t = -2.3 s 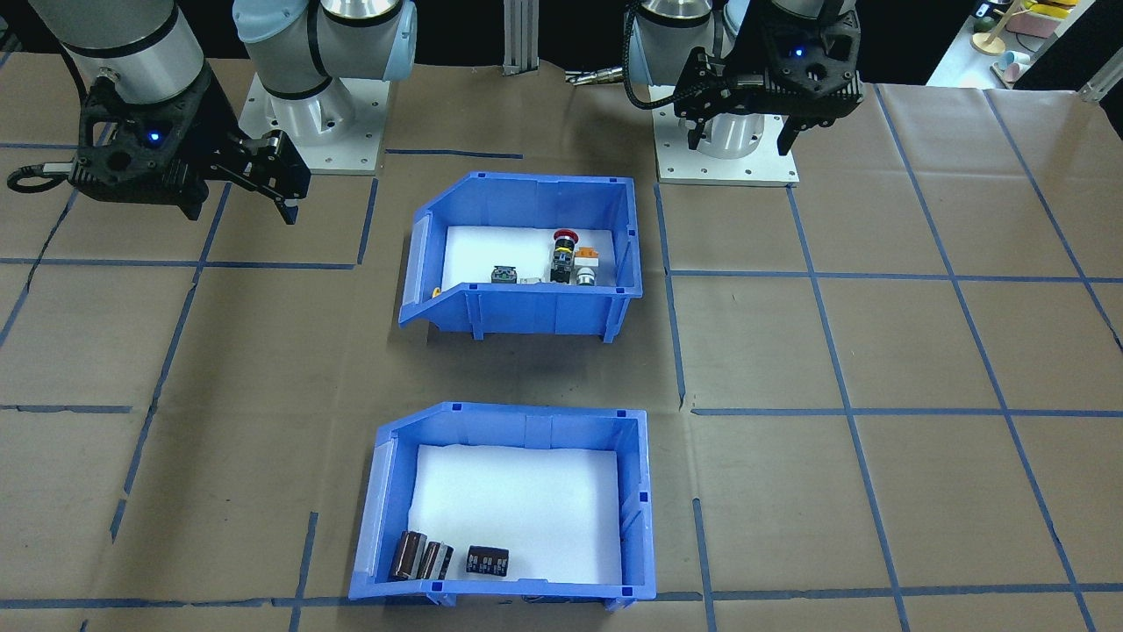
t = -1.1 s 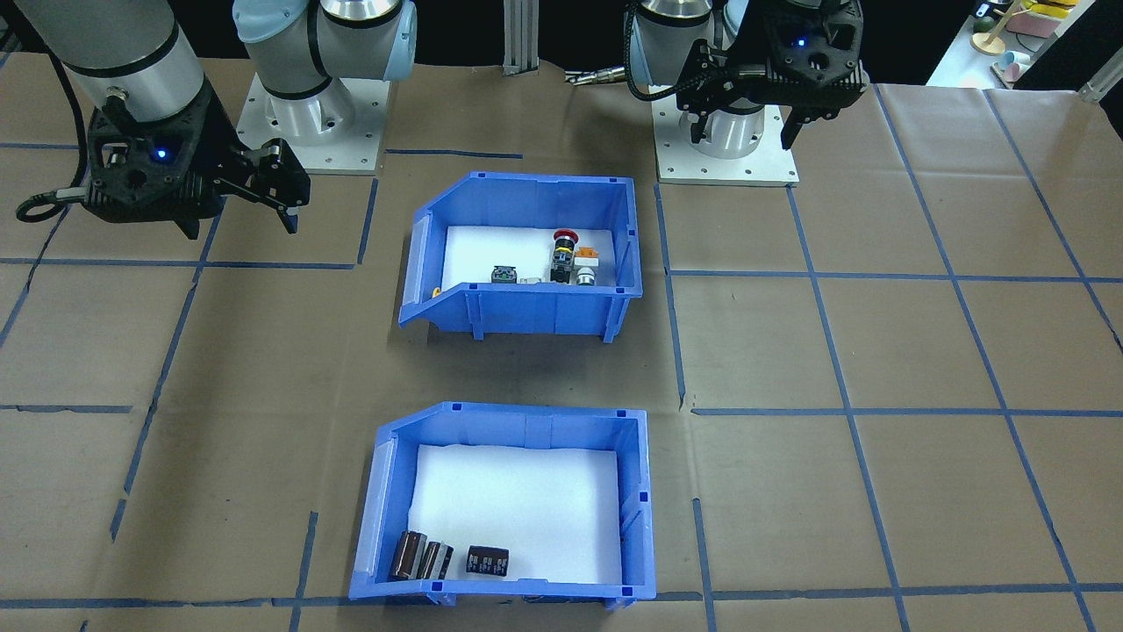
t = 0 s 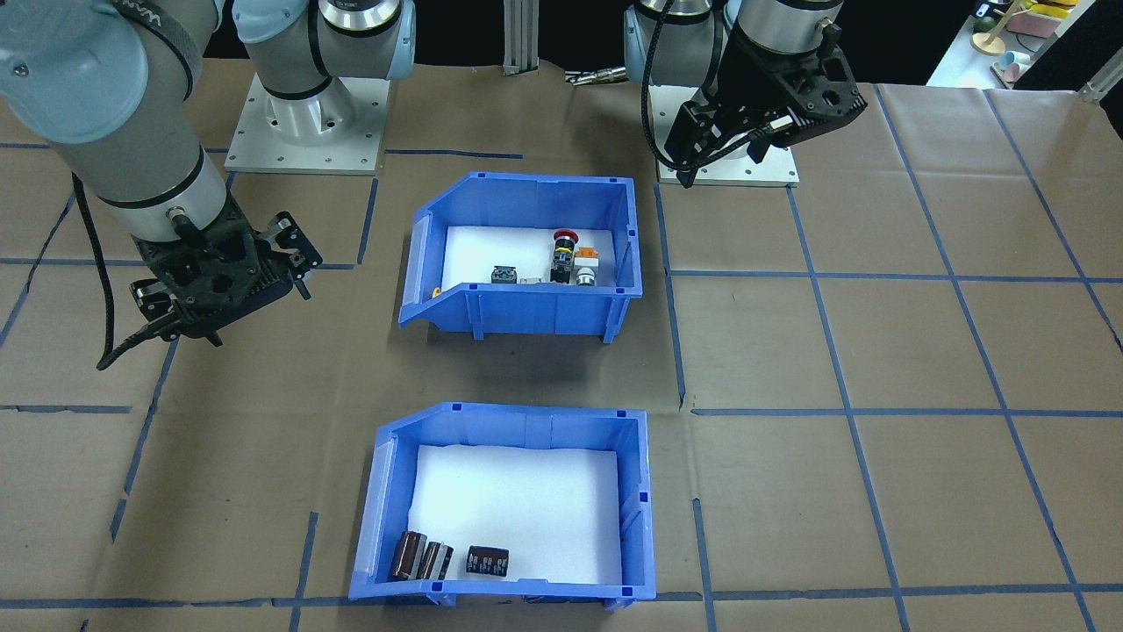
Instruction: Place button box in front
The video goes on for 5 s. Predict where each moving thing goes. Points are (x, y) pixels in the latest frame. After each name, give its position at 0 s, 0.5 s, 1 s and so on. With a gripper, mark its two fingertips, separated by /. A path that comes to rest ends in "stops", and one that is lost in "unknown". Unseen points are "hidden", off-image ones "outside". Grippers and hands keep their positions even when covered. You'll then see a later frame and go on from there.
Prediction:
blue bin with push buttons: (525, 256) (525, 256) (525, 256) (525, 256) (525, 256) (524, 249) (521, 232) (524, 208) (532, 197) (546, 194) (569, 267)
blue bin with black capacitors: (507, 504) (507, 504) (507, 504) (507, 504) (507, 504) (507, 504) (507, 504) (500, 505) (430, 515) (315, 531) (243, 481)
robot's left gripper: (750, 160)/(686, 182) (661, 118)/(637, 165) (587, 127)/(580, 177) (560, 143)/(555, 190) (563, 179)/(560, 216) (548, 197)/(548, 202) (520, 181)/(520, 181) (521, 158)/(521, 158) (537, 143)/(537, 143) (570, 142)/(570, 142) (617, 195)/(617, 195)
robot's right gripper: (302, 295)/(221, 337) (329, 330)/(268, 399) (440, 359)/(413, 438) (509, 369)/(505, 447) (541, 380)/(543, 454) (544, 403)/(543, 469) (540, 422)/(537, 445) (538, 427)/(538, 432) (491, 426)/(491, 430) (320, 443)/(319, 447) (197, 388)/(196, 393)

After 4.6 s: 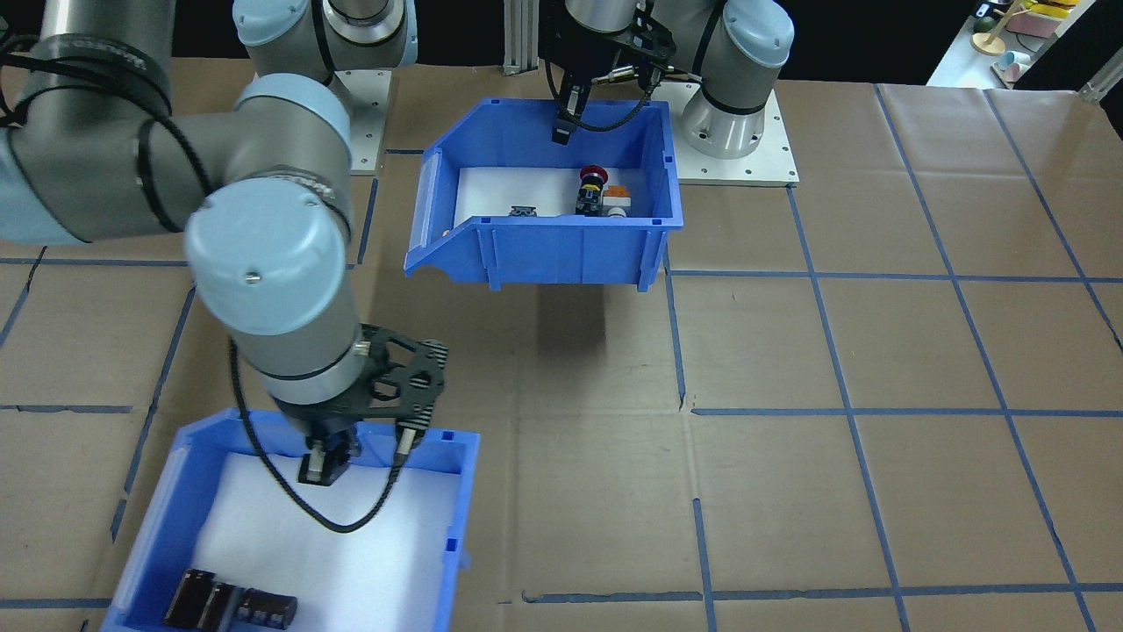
blue bin with push buttons: (547, 193) (573, 279) (598, 365) (575, 420) (532, 463) (532, 453) stops
blue bin with black capacitors: (298, 534) (234, 472) (169, 411) (147, 388) (140, 381) (143, 376) (158, 364) (201, 335) (244, 306) (271, 287) (289, 279)
robot's left gripper: (576, 146)/(576, 146) (621, 205)/(621, 205) (610, 303)/(610, 306) (563, 377)/(560, 390) (556, 365)/(544, 418) (573, 352)/(560, 407) (630, 301)/(595, 356) (751, 244)/(674, 287) (814, 216)/(711, 225) (863, 195)/(759, 174) (856, 169)/(759, 147)
robot's right gripper: (295, 439)/(293, 443) (191, 378)/(190, 383) (178, 318)/(177, 322) (169, 303)/(168, 307) (167, 303)/(166, 307) (168, 302)/(167, 307) (186, 282)/(185, 287) (230, 241)/(229, 246) (293, 227)/(292, 232) (307, 223)/(306, 227) (321, 215)/(320, 219)

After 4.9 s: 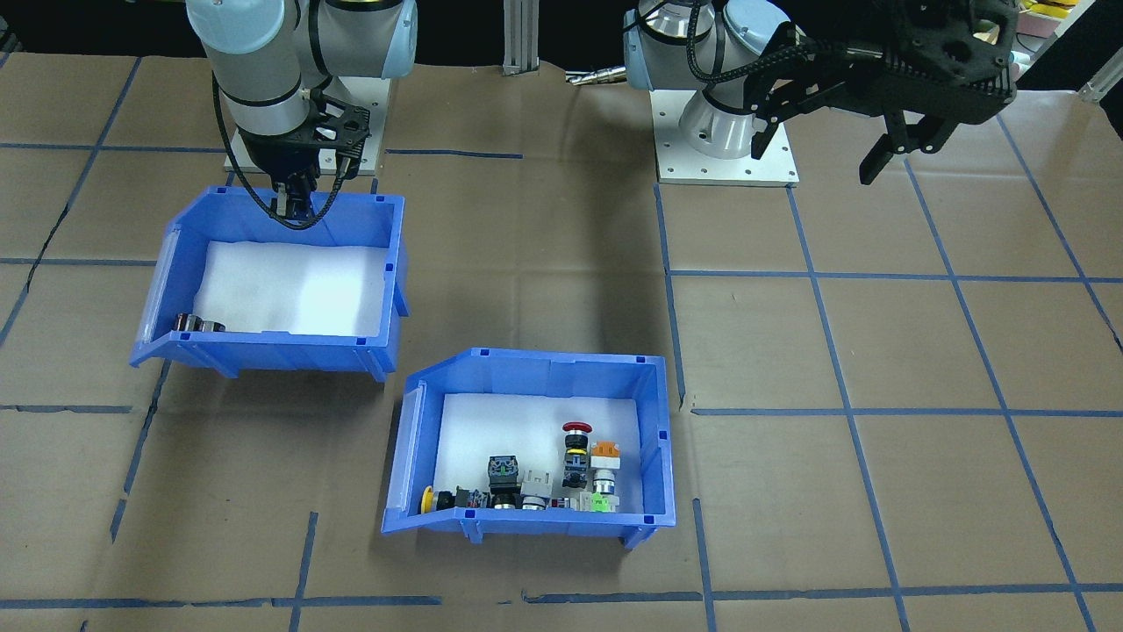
blue bin with black capacitors: (275, 283) (322, 269) (369, 256) (415, 245) (461, 249) (467, 251) stops
robot's left gripper: (859, 175)/(760, 152) (864, 159)/(770, 141) (884, 156)/(787, 141) stops
robot's right gripper: (313, 218)/(312, 221) (347, 208)/(346, 212) (389, 196)/(388, 200) (440, 183)/(440, 186) (483, 189)/(483, 193) (492, 166)/(488, 211) (487, 164)/(482, 209) (456, 147)/(442, 192) (370, 163)/(323, 207) (296, 186)/(212, 212) (281, 212)/(188, 214)

